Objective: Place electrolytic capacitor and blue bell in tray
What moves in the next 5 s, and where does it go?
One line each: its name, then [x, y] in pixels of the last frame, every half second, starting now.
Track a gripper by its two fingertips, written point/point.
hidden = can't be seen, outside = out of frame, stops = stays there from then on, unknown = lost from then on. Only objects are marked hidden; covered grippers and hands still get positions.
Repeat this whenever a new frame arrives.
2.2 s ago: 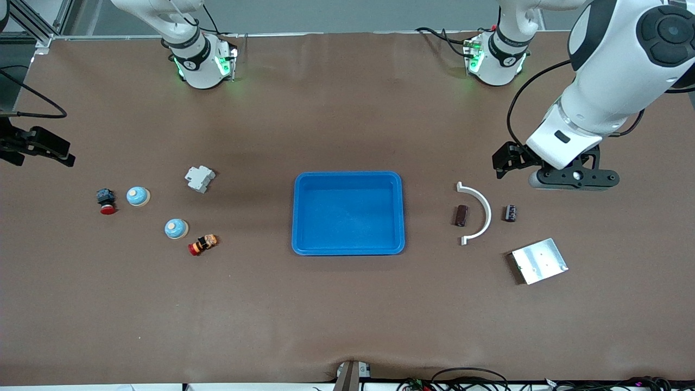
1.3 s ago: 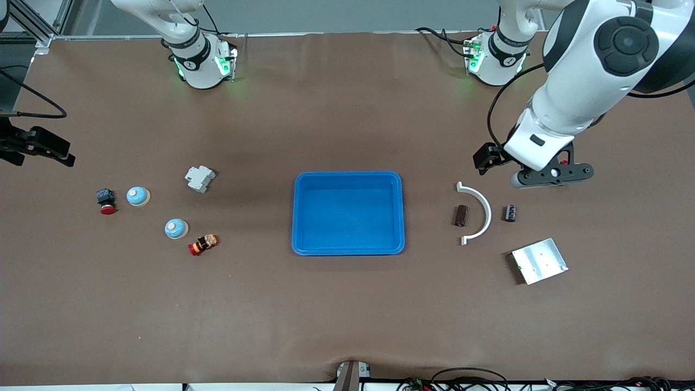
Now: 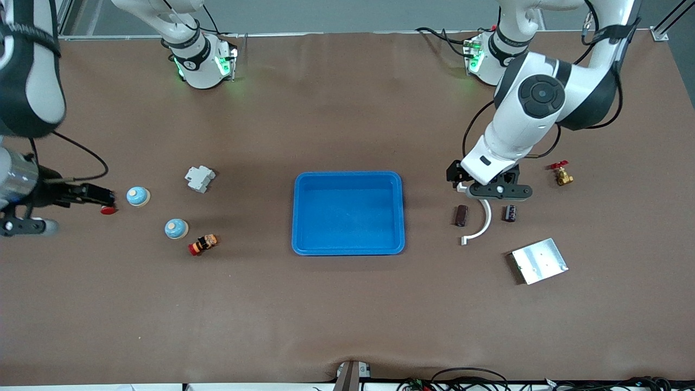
light blue bell: [176, 228] [176, 228] [176, 228] [176, 228] [176, 228] [180, 229] [186, 230] [247, 220] [294, 204] [312, 203] [316, 204]
dark brown cylindrical capacitor: [462, 215] [462, 215] [462, 215] [462, 215] [462, 215] [462, 215] [462, 216] [457, 222] [447, 229] [424, 226] [403, 224]
robot's left gripper: [455, 185]/[490, 186] [452, 188]/[484, 193] [454, 196]/[483, 202] [448, 200]/[476, 207] [447, 205]/[474, 212] [453, 211]/[475, 217] [459, 216]/[468, 218] [458, 223]/[467, 223] [442, 230]/[448, 224] [422, 228]/[424, 220] [398, 224]/[398, 215]
robot's right gripper: [70, 203]/[109, 202] [114, 226]/[146, 223] [147, 233]/[176, 230] [163, 233]/[190, 229] [162, 233]/[189, 229] [164, 233]/[183, 230] [174, 235]/[195, 235] [240, 224]/[261, 226] [282, 205]/[302, 209] [303, 201]/[323, 205] [304, 199]/[324, 204]

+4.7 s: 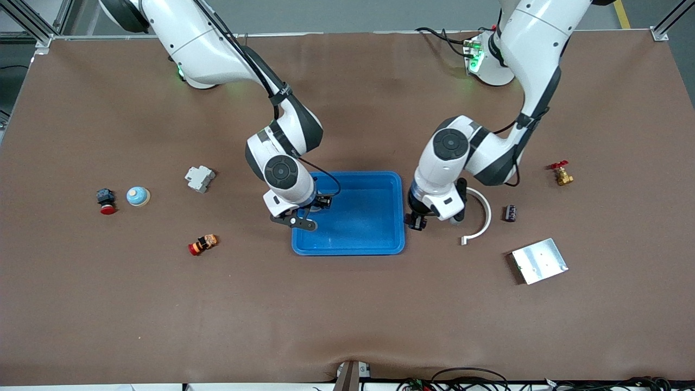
dark brown cylindrical capacitor: [417, 225] [392, 224] [387, 225] [383, 227] [382, 227] [382, 227] [384, 224] [384, 224] hidden hidden [384, 224]
robot's left gripper: [412, 226]/[413, 217] [389, 222]/[388, 214] [384, 223]/[383, 214] [383, 226]/[382, 218] [382, 228]/[382, 219] [383, 235]/[381, 212] [386, 233]/[390, 206] [375, 222]/[391, 198] [385, 227]/[411, 211] [400, 226]/[430, 217] [437, 219]/[470, 214]
robot's right gripper: [304, 201]/[323, 205] [301, 198]/[327, 204] [282, 206]/[309, 214] [202, 216]/[231, 222] [134, 213]/[163, 210] [112, 215]/[140, 206] [123, 206]/[149, 197] [125, 203]/[151, 195] [123, 204]/[149, 196] [126, 200]/[152, 192] [127, 200]/[152, 192]

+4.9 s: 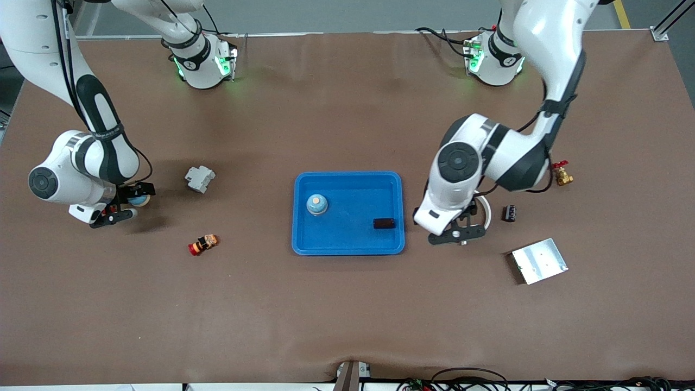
light blue bell: [138, 197] [145, 200] [151, 203] [214, 214] [284, 224] [309, 229] stops
robot's left gripper: [427, 223]/[459, 217] [461, 211]/[495, 209] [472, 202]/[504, 203] [490, 198]/[520, 204] [498, 200]/[528, 207] [506, 204]/[535, 211] [502, 205]/[530, 212] [497, 207]/[524, 214] [502, 211]/[517, 215] [505, 212]/[515, 215] [512, 215]/[523, 215]
robot's right gripper: [127, 200]/[152, 192] [132, 199]/[149, 194] [136, 202]/[153, 197] [207, 217]/[226, 218] [285, 226]/[304, 231] [302, 225]/[320, 230] [300, 225]/[326, 232] [276, 225]/[304, 233] [175, 219]/[204, 226] [62, 193]/[94, 194] [16, 154]/[63, 153]

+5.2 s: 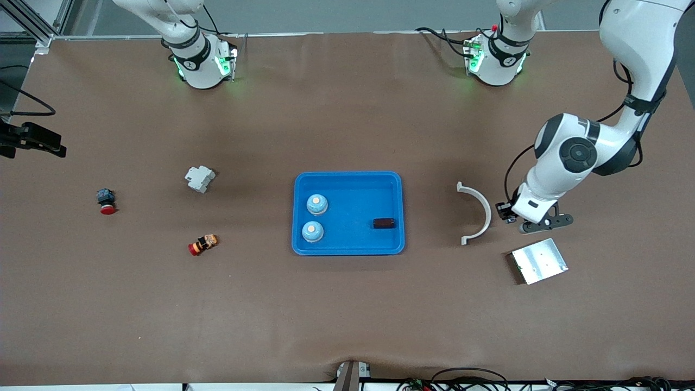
small black electrolytic capacitor: [507, 215] [470, 209] [436, 204] [420, 205] [404, 205] [390, 207] [386, 211] [387, 209] [383, 203] [381, 199] [380, 197]
robot's left gripper: [504, 216]/[515, 214] [473, 213]/[482, 207] [431, 207]/[438, 200] [411, 203]/[416, 194] [400, 201]/[404, 192] [388, 208]/[390, 199] [386, 211]/[387, 202] [388, 209]/[388, 199] [384, 202]/[383, 193] stops
robot's right gripper: [16, 154]/[63, 153] [24, 165]/[68, 164] stops

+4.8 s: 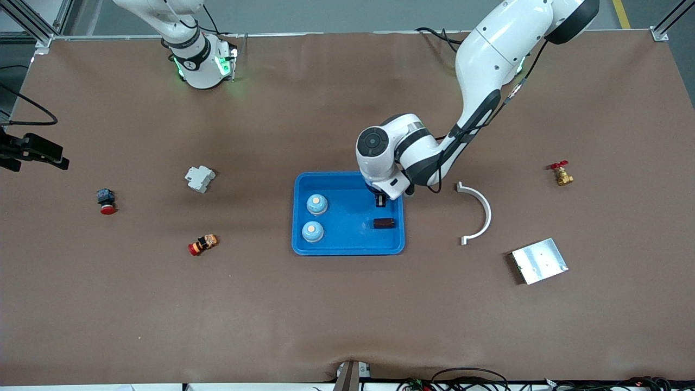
robot's left gripper: [383, 199]/[382, 189] [381, 199]/[381, 186] [382, 211]/[381, 185] [382, 219]/[387, 192] [384, 224]/[397, 198] [388, 228]/[411, 207] [403, 233]/[433, 220] [416, 241]/[449, 231] [438, 247]/[473, 244] [464, 254]/[501, 253] [475, 254]/[512, 253]

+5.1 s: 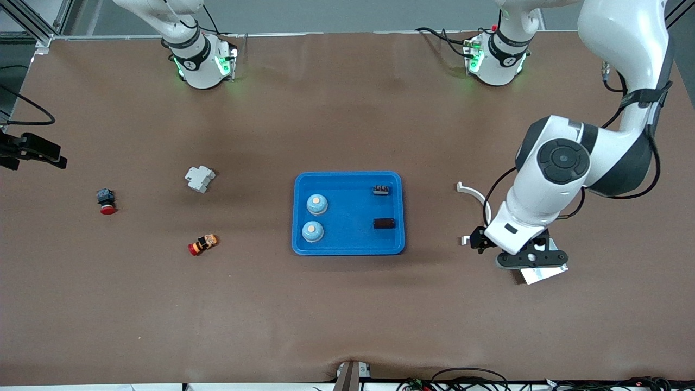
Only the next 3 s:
robot's left gripper: [481, 250]/[519, 249] [499, 243]/[539, 241] [534, 213]/[577, 214] [538, 191]/[581, 192] [535, 182]/[577, 183] stops

